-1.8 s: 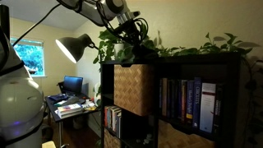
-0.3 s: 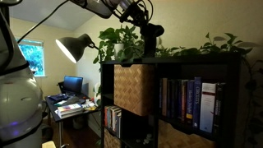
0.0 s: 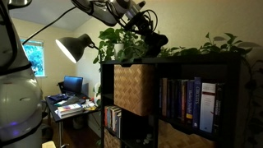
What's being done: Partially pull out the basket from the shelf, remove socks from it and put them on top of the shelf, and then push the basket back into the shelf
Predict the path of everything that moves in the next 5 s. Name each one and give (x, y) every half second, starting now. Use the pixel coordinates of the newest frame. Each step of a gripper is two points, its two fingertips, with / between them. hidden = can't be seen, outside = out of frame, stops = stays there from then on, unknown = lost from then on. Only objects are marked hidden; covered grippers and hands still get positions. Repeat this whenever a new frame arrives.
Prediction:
black socks: (155, 44) (159, 51) (158, 53) stops
gripper: (153, 37)/(153, 37) (158, 48)/(157, 49) (160, 54)/(159, 55) (160, 51)/(155, 53) (159, 46)/(149, 50) (152, 43)/(142, 48) (144, 45)/(134, 49) (140, 49)/(130, 52) (140, 49)/(130, 53) (140, 47)/(130, 51) (138, 43)/(128, 46)

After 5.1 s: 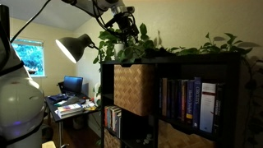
gripper: (138, 43)/(128, 46) (136, 44)/(128, 47) (133, 46)/(126, 49) (129, 52)/(123, 54) (126, 59)/(120, 60) (126, 59)/(119, 60) (121, 67)/(116, 67) (121, 75)/(119, 75) (123, 77)/(123, 77) (125, 78)/(125, 78) (127, 78)/(127, 78)

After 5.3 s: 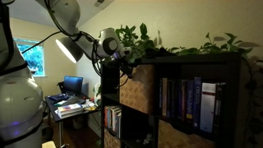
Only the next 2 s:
gripper: (131, 78)/(130, 78) (134, 78)/(133, 78) (133, 79)/(131, 78) (126, 77)/(119, 76) (119, 73)/(111, 73)

